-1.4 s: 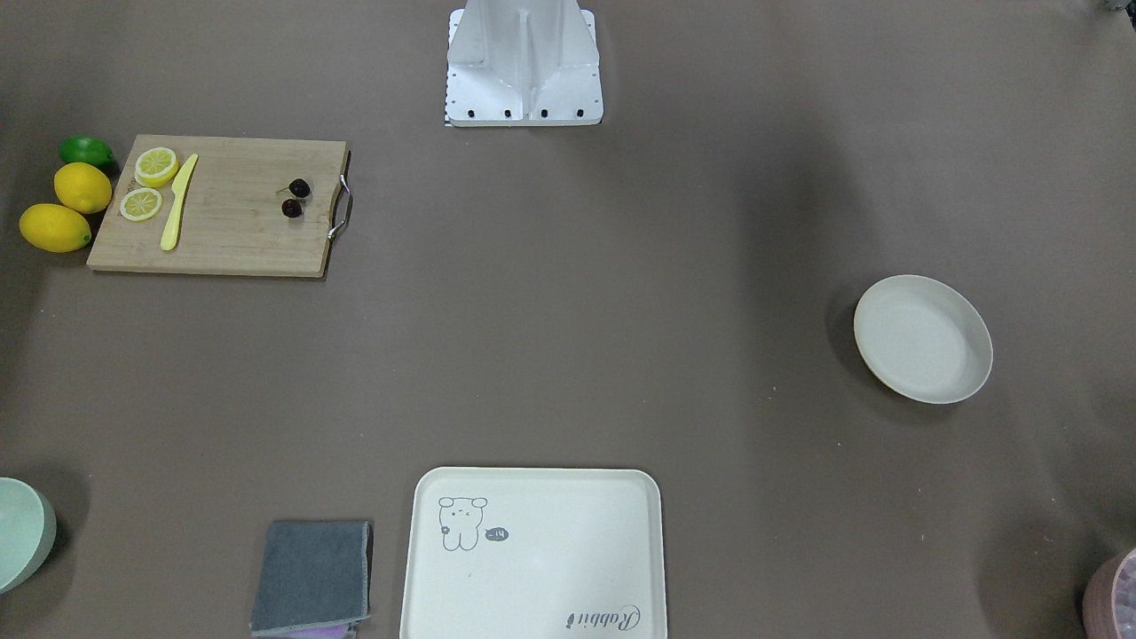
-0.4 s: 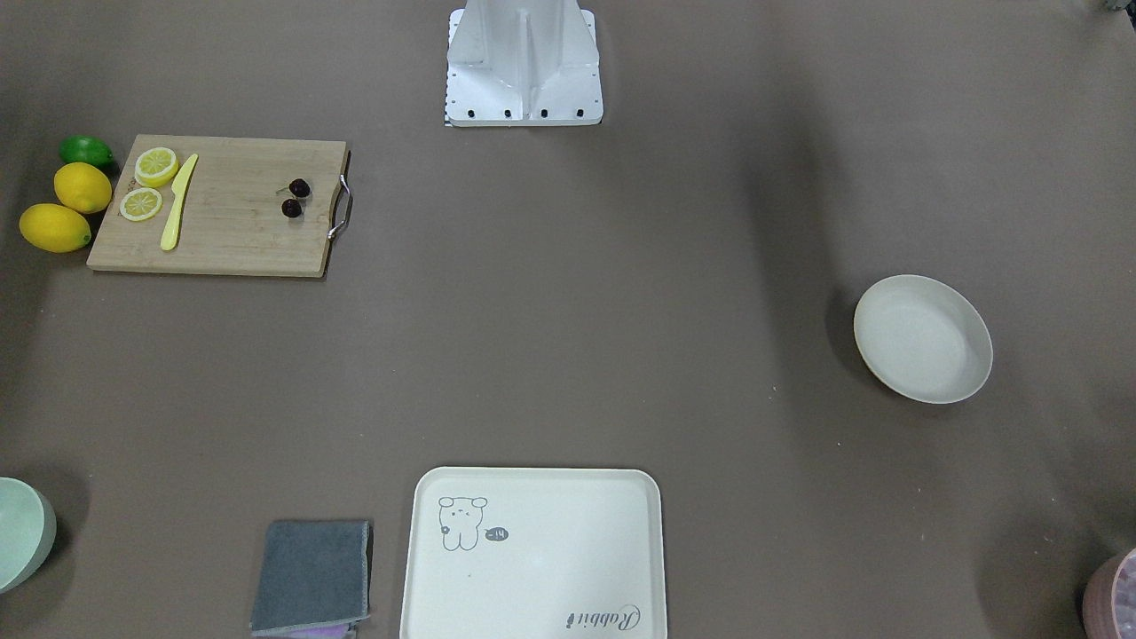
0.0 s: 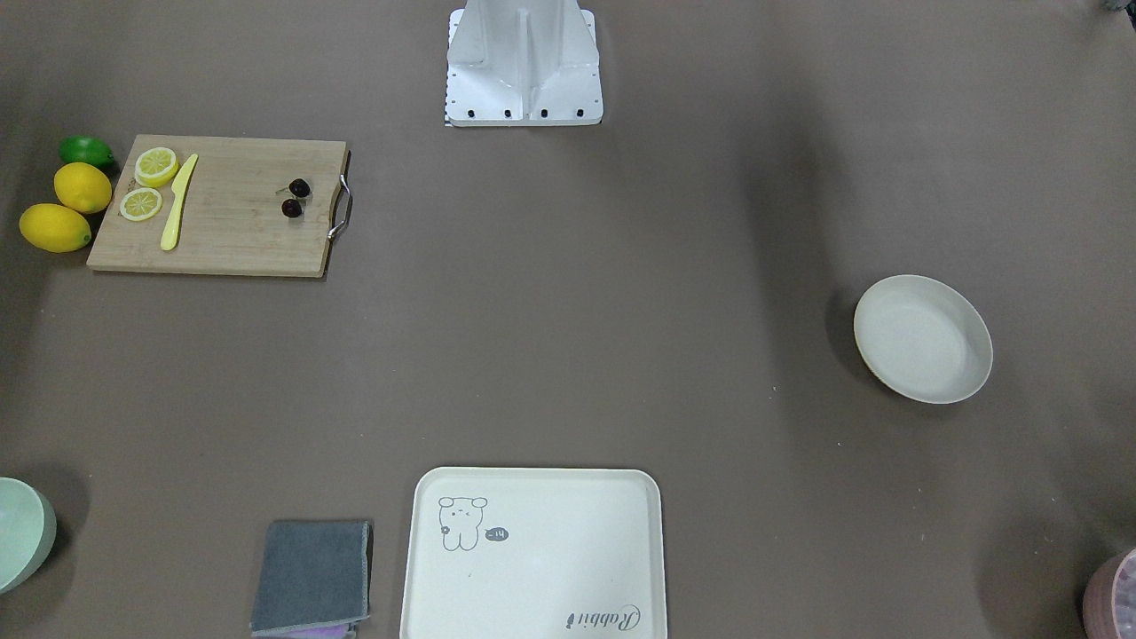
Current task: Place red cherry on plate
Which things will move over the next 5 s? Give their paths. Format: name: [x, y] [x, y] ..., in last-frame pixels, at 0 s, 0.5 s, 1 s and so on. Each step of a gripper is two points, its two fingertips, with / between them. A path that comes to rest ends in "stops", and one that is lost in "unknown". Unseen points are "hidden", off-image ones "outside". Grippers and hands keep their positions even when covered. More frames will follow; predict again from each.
robot's left gripper: outside outside outside outside outside outside/[1107, 270] [1081, 335]/[1022, 326] [1024, 340]/[972, 329] [1002, 337]/[956, 327] [990, 336]/[962, 330] [981, 336]/[963, 332]

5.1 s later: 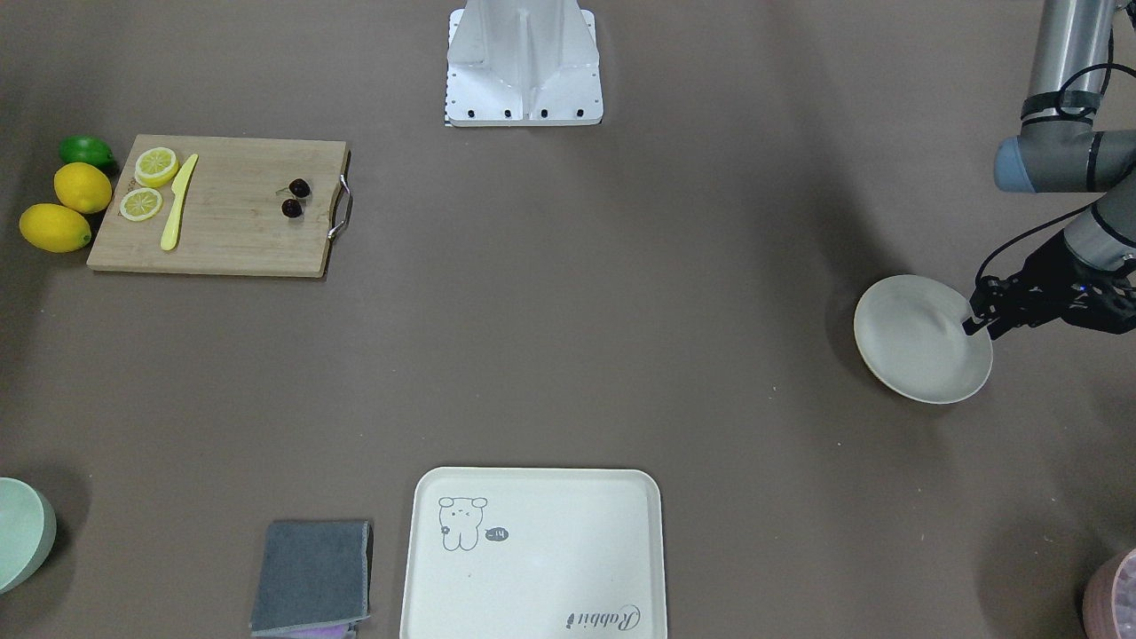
round cream plate: [923, 339] [881, 353] [839, 367] [763, 356] [648, 316] [533, 276] [528, 278] stops
robot's left gripper: [979, 336]/[964, 333] [979, 344]/[977, 343] [973, 370]/[970, 369] [785, 355]/[783, 355] [635, 287]/[632, 287] [592, 266]/[590, 266] [595, 270]/[592, 270] [597, 273]/[594, 273] [620, 282]/[588, 281] [668, 309]/[610, 308] [723, 335]/[660, 327]
robot's right gripper: outside outside outside outside outside outside outside [117, 234]/[46, 230] [229, 232]/[166, 225] [309, 224]/[250, 215] [321, 215]/[263, 206]

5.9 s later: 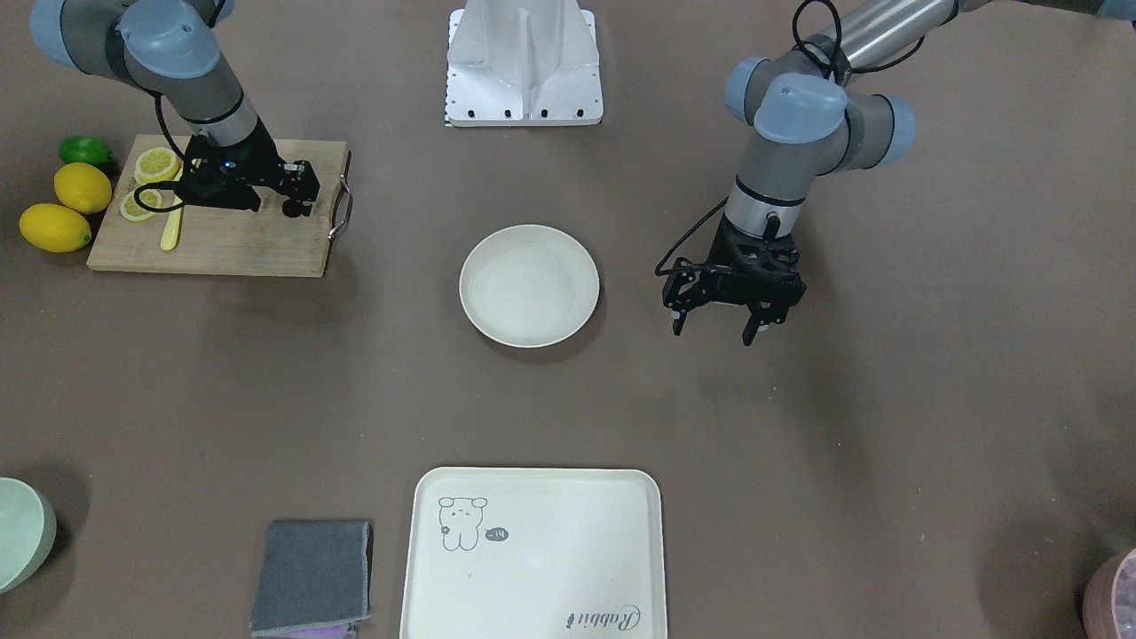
pair of dark red cherries: [295, 197] hidden hidden hidden hidden hidden hidden hidden [520, 282] stops
robot's left gripper: [742, 343]/[678, 333] [741, 343]/[677, 333] [762, 352]/[696, 342] [878, 364]/[808, 355] [1059, 378]/[980, 374] outside/[1074, 373] outside/[1098, 362] outside outside outside outside
robot's right gripper: [304, 212]/[254, 207] [300, 211]/[278, 209] [300, 217]/[287, 216] [353, 235]/[339, 234] [445, 277]/[431, 276] [505, 293]/[491, 293] [521, 289]/[507, 289] [510, 311]/[454, 306] [337, 298]/[261, 293] [53, 246]/outside outside

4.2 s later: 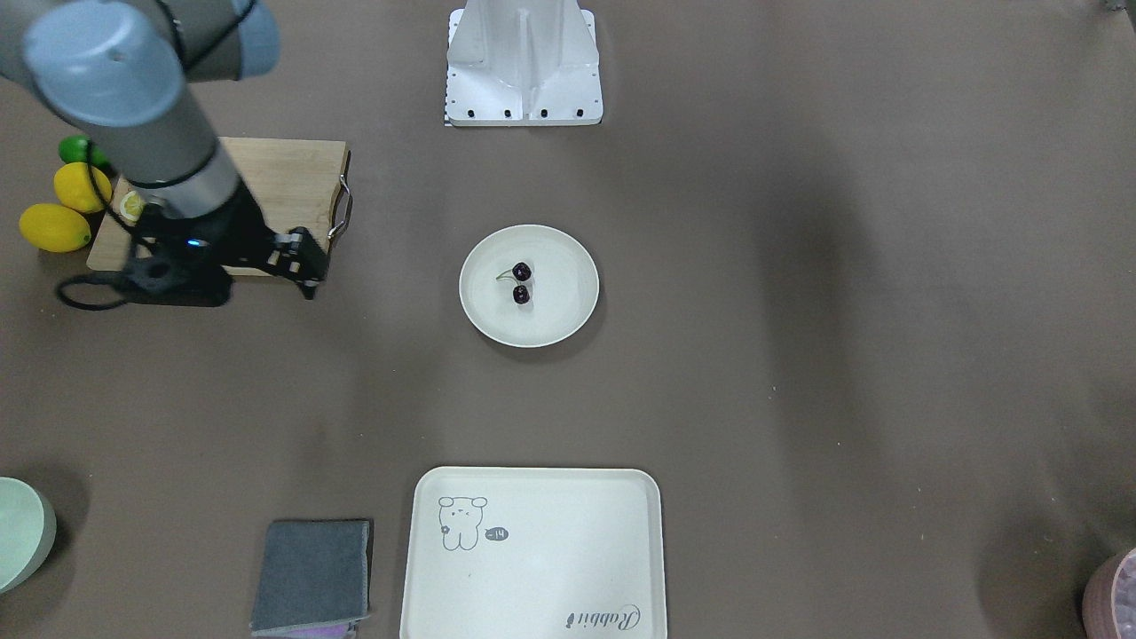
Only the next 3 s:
robot's right gripper: [201, 274]/[121, 271] outside outside outside outside outside outside

